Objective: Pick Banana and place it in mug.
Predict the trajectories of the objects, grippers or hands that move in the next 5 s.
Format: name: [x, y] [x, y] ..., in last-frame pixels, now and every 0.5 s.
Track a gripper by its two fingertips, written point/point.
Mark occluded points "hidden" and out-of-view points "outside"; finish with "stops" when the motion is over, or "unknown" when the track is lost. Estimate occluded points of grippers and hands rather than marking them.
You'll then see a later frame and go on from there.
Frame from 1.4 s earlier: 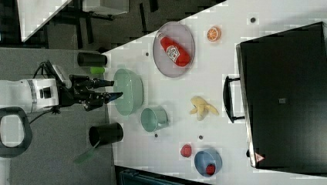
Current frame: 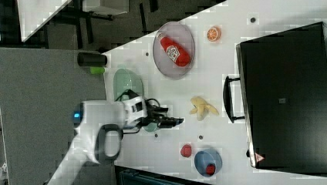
yellow peeled plush banana: [202, 107] [202, 107] [201, 106] [195, 102] [182, 103] [162, 110] [141, 117] [135, 119] [139, 117] [144, 118] [152, 120]
black robot gripper: [184, 120]/[168, 110] [199, 115]/[184, 109] [209, 110]/[196, 108] [202, 107]/[193, 106] [188, 109]/[183, 109] [168, 117]/[163, 116] [148, 124]/[143, 123] [141, 126]/[137, 125] [144, 124]/[141, 123] [146, 123]/[140, 120] [144, 121]/[131, 114]

